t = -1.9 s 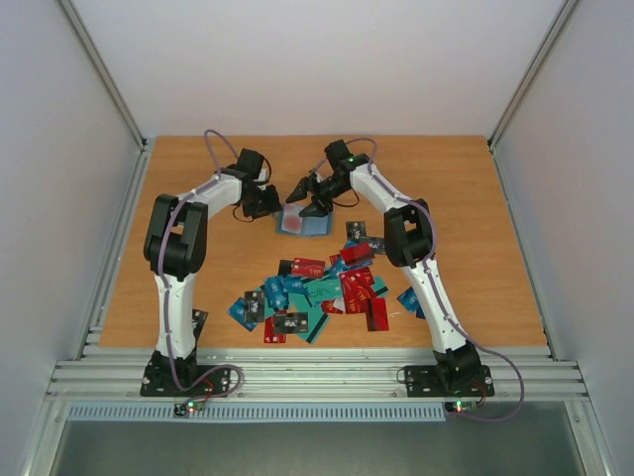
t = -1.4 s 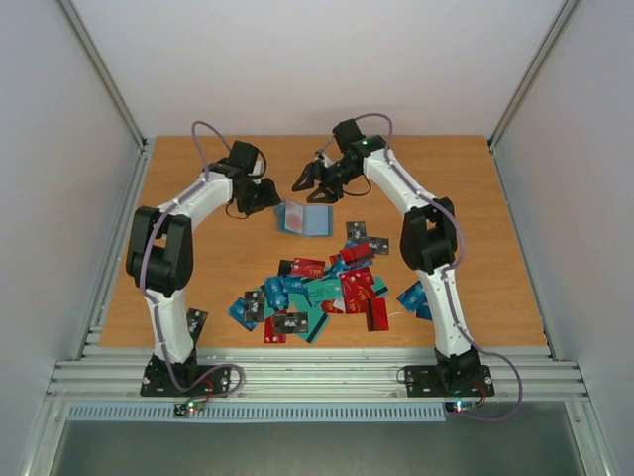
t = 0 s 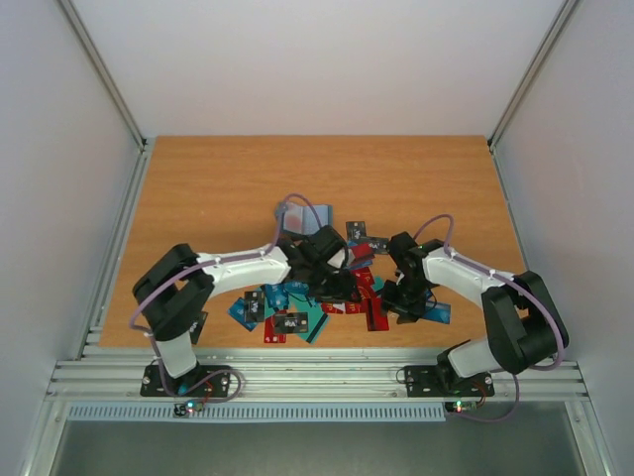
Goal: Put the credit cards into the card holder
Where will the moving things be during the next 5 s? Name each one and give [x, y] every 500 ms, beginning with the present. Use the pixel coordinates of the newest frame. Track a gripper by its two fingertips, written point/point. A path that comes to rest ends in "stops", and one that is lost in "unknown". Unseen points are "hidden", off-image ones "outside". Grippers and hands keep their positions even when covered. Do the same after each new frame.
red card with black stripe: [376, 314] [375, 314] [374, 315] [373, 316] [371, 316] [371, 317] [371, 317] [371, 318] [372, 324] [373, 328] [373, 319]
robot's left gripper: [345, 303]/[362, 303] [363, 314]/[378, 312] [359, 314]/[374, 312] [360, 320]/[375, 320] [363, 318]/[378, 317] [365, 316]/[373, 315] [371, 312]/[375, 312] [373, 312]/[377, 313] [372, 319]/[378, 320] [369, 329]/[372, 330] [370, 323]/[370, 323]
robot's right gripper: [381, 319]/[396, 320] [377, 325]/[387, 326] [377, 323]/[387, 324] [380, 321]/[388, 322] [374, 323]/[380, 325] [371, 328]/[377, 330] [369, 330]/[374, 332] [368, 331]/[374, 333] [370, 336]/[375, 338] [370, 337]/[376, 338] [371, 319]/[381, 320]

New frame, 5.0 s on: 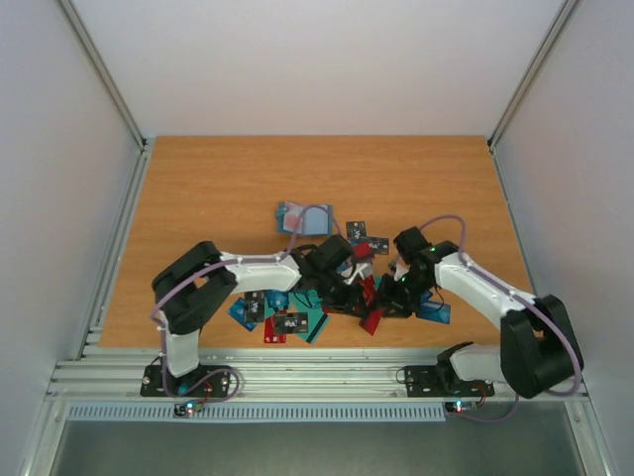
red card with black stripe: [373, 318] [356, 235] [318, 198] [302, 200] [299, 204] [297, 208] [295, 212] [297, 211] [298, 212] [296, 216] [296, 219]
robot's left gripper: [370, 318]/[370, 318] [350, 240]/[350, 240] [314, 201]/[314, 201] [301, 204]/[301, 204] [297, 207]/[297, 207] [297, 207]/[297, 207] [294, 216]/[294, 216] [295, 215]/[295, 215] [296, 214]/[296, 214] [296, 218]/[296, 218] [297, 222]/[297, 222]
robot's right gripper: [371, 311]/[381, 313] [369, 249]/[389, 251] [359, 224]/[383, 229] [348, 197]/[370, 204] [329, 194]/[345, 203] [317, 201]/[331, 205] [320, 220]/[330, 221] [322, 226]/[329, 227] stops

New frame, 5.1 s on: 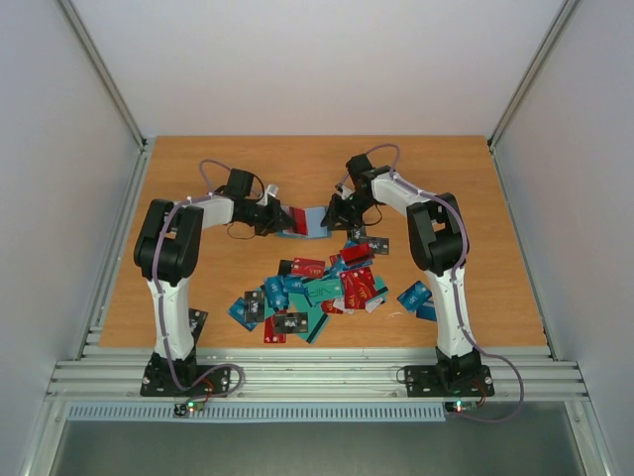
red card with black stripe: [296, 220] [297, 222] [301, 220] [305, 218] [304, 220] [302, 222] [303, 223] [303, 223] [303, 223] [305, 223] [309, 224]

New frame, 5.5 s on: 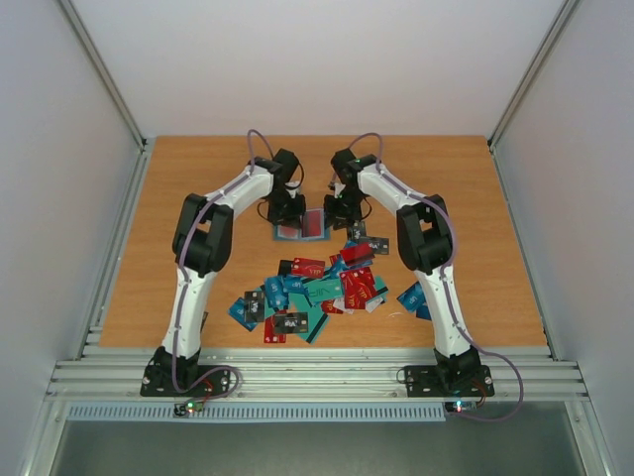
red card with black stripe: [312, 224] [312, 224] [312, 224] [312, 224] [312, 223] [312, 223] [313, 223] [308, 223] [300, 224] [291, 224] [289, 224]
robot's left gripper: [302, 227]/[303, 227] [307, 216]/[307, 216] [308, 218]/[308, 218] [305, 224]/[305, 224] [304, 229]/[304, 229] [304, 229]/[304, 229] [305, 229]/[305, 229] [299, 226]/[299, 226] [279, 218]/[279, 218] [280, 223]/[280, 223] [277, 230]/[277, 230]
robot's right gripper: [326, 228]/[333, 227] [325, 216]/[333, 217] [320, 214]/[328, 217] [320, 215]/[327, 218] [318, 216]/[325, 220] [316, 217]/[323, 220] [311, 217]/[318, 220] [303, 215]/[310, 218] [294, 214]/[301, 217] [291, 217]/[298, 220] [292, 224]/[299, 227]

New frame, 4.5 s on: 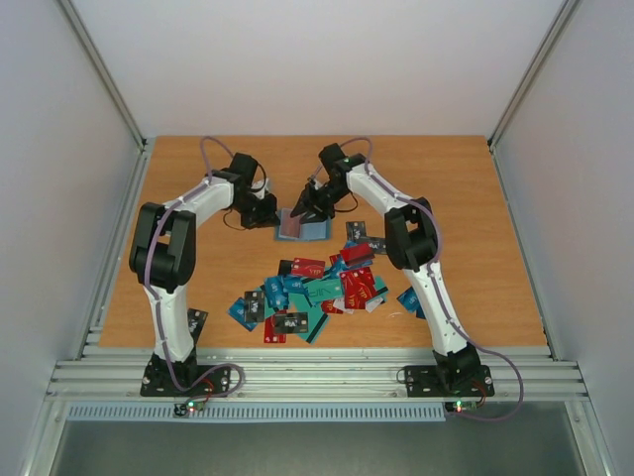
robot's left gripper: [280, 223]/[280, 223] [276, 231]/[276, 231] [280, 226]/[280, 226] [284, 226]/[284, 226] [286, 223]/[288, 222] [286, 227]/[289, 226] [286, 222]/[295, 221] [282, 214]/[296, 213] [256, 218]/[271, 216] [246, 228]/[260, 226] [238, 228]/[253, 227]
robot's right gripper: [291, 218]/[298, 221] [292, 225]/[299, 227] [296, 229]/[302, 231] [299, 230]/[305, 232] [300, 230]/[306, 232] [301, 230]/[307, 232] [301, 230]/[307, 232] [302, 230]/[308, 232] [302, 230]/[308, 232] [301, 224]/[307, 225] [298, 217]/[306, 218]

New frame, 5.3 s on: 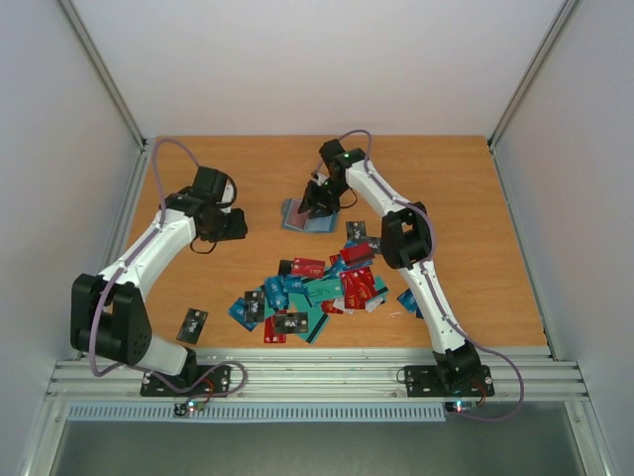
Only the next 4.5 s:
robot's left gripper: [232, 232]/[248, 231] [232, 233]/[247, 231] [235, 233]/[250, 231] [232, 230]/[261, 227] [245, 245]/[272, 242] [302, 261]/[321, 263] [340, 277]/[356, 278] [346, 282]/[361, 282] [345, 281]/[359, 280] [346, 279]/[355, 278]
robot's right gripper: [300, 214]/[308, 215] [301, 206]/[310, 207] [286, 210]/[294, 210] [289, 196]/[298, 195] [319, 211]/[334, 209] [362, 266]/[378, 268] [367, 274]/[380, 278] [363, 282]/[374, 286] [357, 284]/[366, 291] [352, 287]/[359, 292]

